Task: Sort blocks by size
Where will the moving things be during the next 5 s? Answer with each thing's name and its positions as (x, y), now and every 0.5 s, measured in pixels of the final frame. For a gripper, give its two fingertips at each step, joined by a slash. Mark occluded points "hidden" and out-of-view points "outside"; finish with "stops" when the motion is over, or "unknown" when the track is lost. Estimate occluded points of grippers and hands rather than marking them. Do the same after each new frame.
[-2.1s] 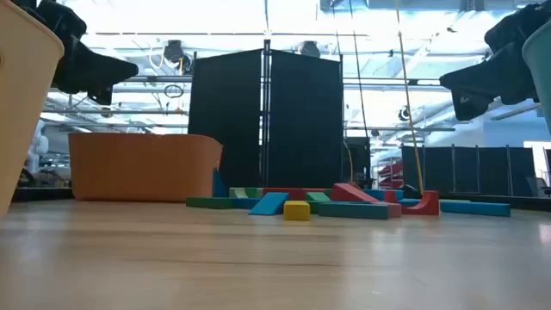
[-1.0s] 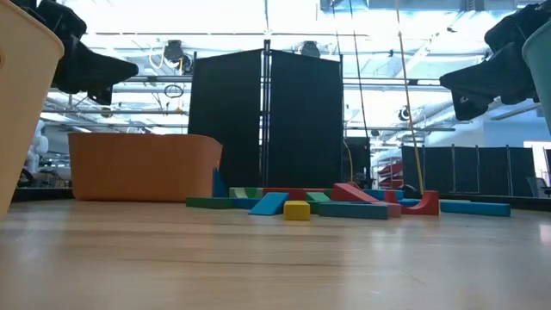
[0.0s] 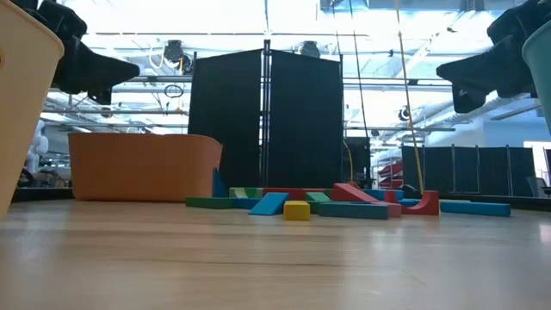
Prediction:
robot's left gripper: (136, 72)/(136, 72) (136, 70)/(136, 70) (141, 52)/(141, 52) (147, 59)/(147, 59) (167, 62)/(167, 60) (195, 68)/(195, 64) (229, 88)/(230, 86) (250, 94)/(252, 92) (240, 114)/(242, 113) (238, 118)/(240, 117) (238, 118)/(239, 117)
robot's right gripper: (437, 73)/(437, 73) (434, 62)/(434, 62) (426, 62)/(426, 62) (406, 64)/(406, 64) (392, 78)/(392, 78) (402, 101)/(404, 104) (419, 142)/(424, 142) (433, 186)/(437, 185) (437, 194)/(441, 191) (442, 206)/(449, 201) (443, 209)/(450, 205)

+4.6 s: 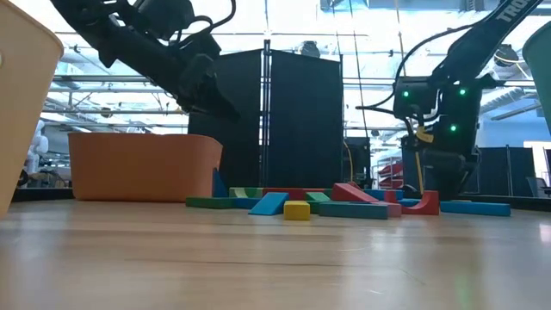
long yellow block: (445, 205) (445, 205) (445, 205) (449, 189) (463, 162) (481, 132) (498, 102) (522, 76) hidden hidden hidden
robot's left gripper: (238, 118)/(239, 117) (239, 117)/(240, 116) (240, 115)/(242, 113) (246, 104)/(248, 102) (249, 96)/(251, 95) (249, 96)/(251, 94) (250, 95)/(251, 94) (253, 86)/(255, 84) (254, 84)/(256, 82) (256, 76)/(257, 73) (255, 72)/(256, 69)
robot's right gripper: (443, 209)/(450, 203) (444, 209)/(450, 206) (445, 209)/(449, 207) (444, 193)/(448, 194) (448, 164)/(453, 167) (449, 118)/(453, 125) (487, 103)/(491, 113) outside outside outside outside

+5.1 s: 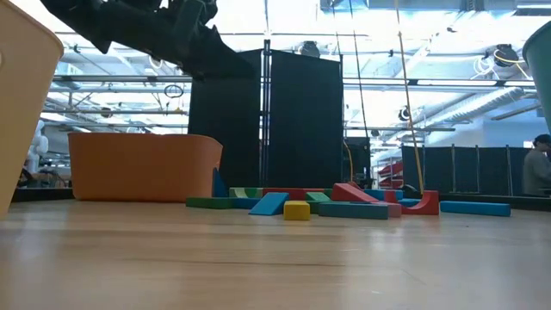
long blue block: (475, 208) (475, 208) (475, 208) (475, 208) (475, 208) (475, 208) (475, 208) (481, 202) (494, 186) (508, 170) (519, 148)
robot's right gripper: outside outside outside (516, 131)/(513, 134) (466, 146)/(470, 142) (461, 181)/(467, 175) (473, 215)/(480, 209) (476, 215)/(480, 212) (483, 208)/(485, 206) (498, 176)/(502, 178) (523, 155)/(527, 160)

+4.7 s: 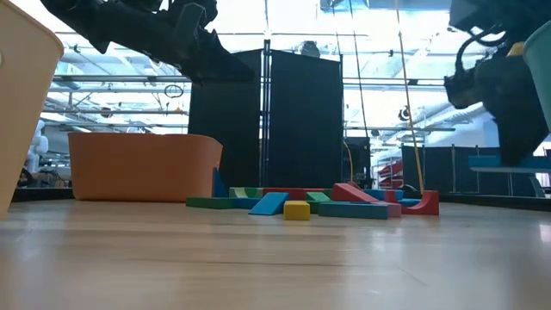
long blue block: (513, 164) (524, 137) (534, 111) (541, 95) hidden hidden hidden hidden hidden hidden hidden
robot's right gripper: (510, 168)/(513, 171) (508, 117)/(511, 125) (539, 94)/(540, 106) outside outside outside outside outside outside (465, 96)/(464, 96) (387, 120)/(385, 119)

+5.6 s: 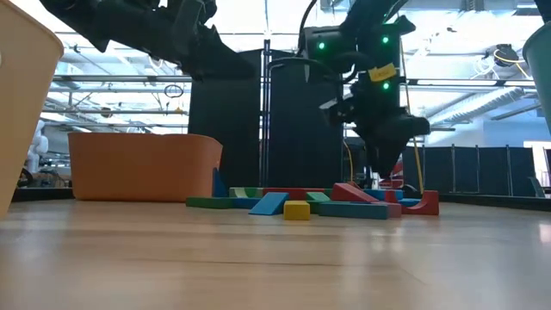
long blue block: (381, 195) (382, 195) (384, 195) (388, 196) (392, 196) (386, 186) (393, 135) (440, 72) (501, 32) hidden hidden
robot's left gripper: (254, 73)/(255, 70) (253, 76)/(254, 73) (252, 80)/(252, 78) stops
robot's right gripper: (385, 178)/(377, 172) (379, 188)/(364, 177) (387, 193)/(370, 186) (396, 200)/(381, 194) (395, 203)/(390, 201) (390, 193)/(385, 191) (393, 139)/(390, 139) (443, 82)/(438, 88) outside/(546, 44) outside outside

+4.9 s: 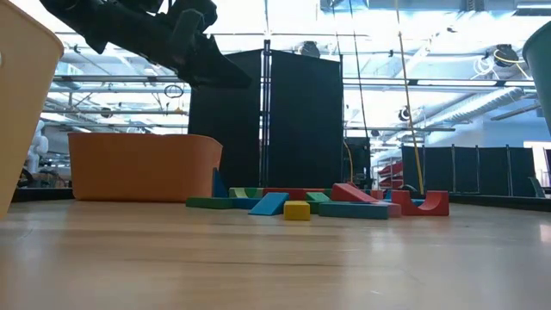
robot's right gripper: outside outside outside (504, 73)/(492, 76) (410, 100)/(410, 102) (379, 158)/(380, 155) (390, 197)/(386, 190) (385, 207)/(381, 199) (382, 208)/(379, 203) (381, 206)/(380, 203) (390, 195)/(388, 192)

